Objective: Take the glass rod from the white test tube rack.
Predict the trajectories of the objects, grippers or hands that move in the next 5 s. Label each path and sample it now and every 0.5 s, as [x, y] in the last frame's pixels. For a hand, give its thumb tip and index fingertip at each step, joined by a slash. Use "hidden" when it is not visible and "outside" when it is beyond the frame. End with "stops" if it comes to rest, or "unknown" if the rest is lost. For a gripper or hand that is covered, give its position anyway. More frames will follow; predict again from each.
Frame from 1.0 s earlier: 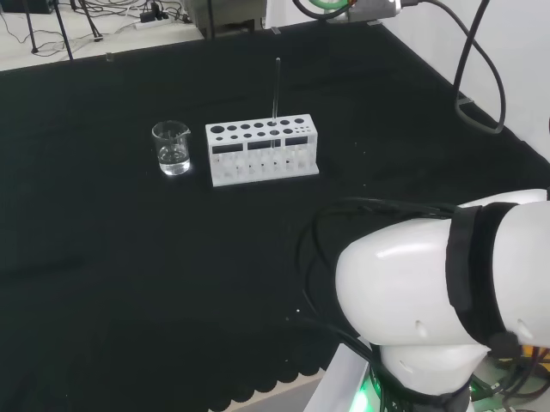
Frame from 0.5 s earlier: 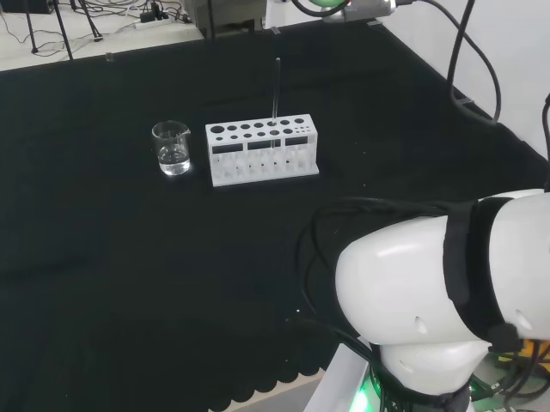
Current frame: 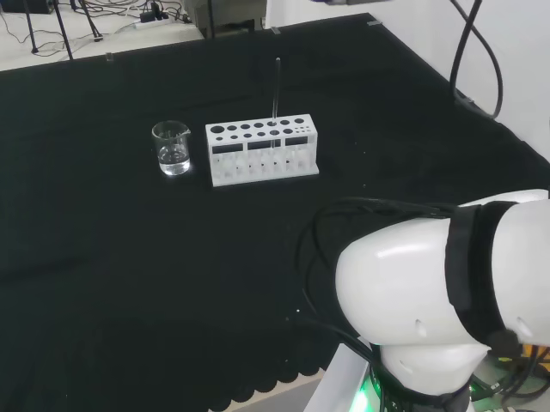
robot hand: outside outside outside outside outside outside [266, 27]/[262, 10] [268, 39]/[265, 22] [270, 56]/[266, 38] [270, 73]/[267, 54] [271, 87]/[269, 71]

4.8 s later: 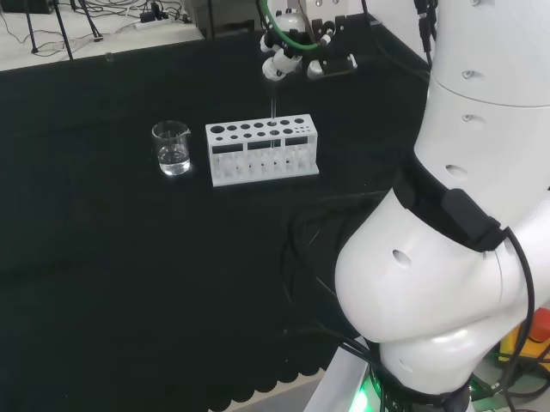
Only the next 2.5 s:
clear glass rod: [273, 111] [273, 111] [273, 111] [270, 97] [268, 84] [265, 70]
robot hand: [271, 85]/[267, 66] [272, 90]/[271, 78] [273, 88]/[272, 82] [270, 75]/[268, 69] [266, 61]/[265, 55] [263, 47]/[261, 41]

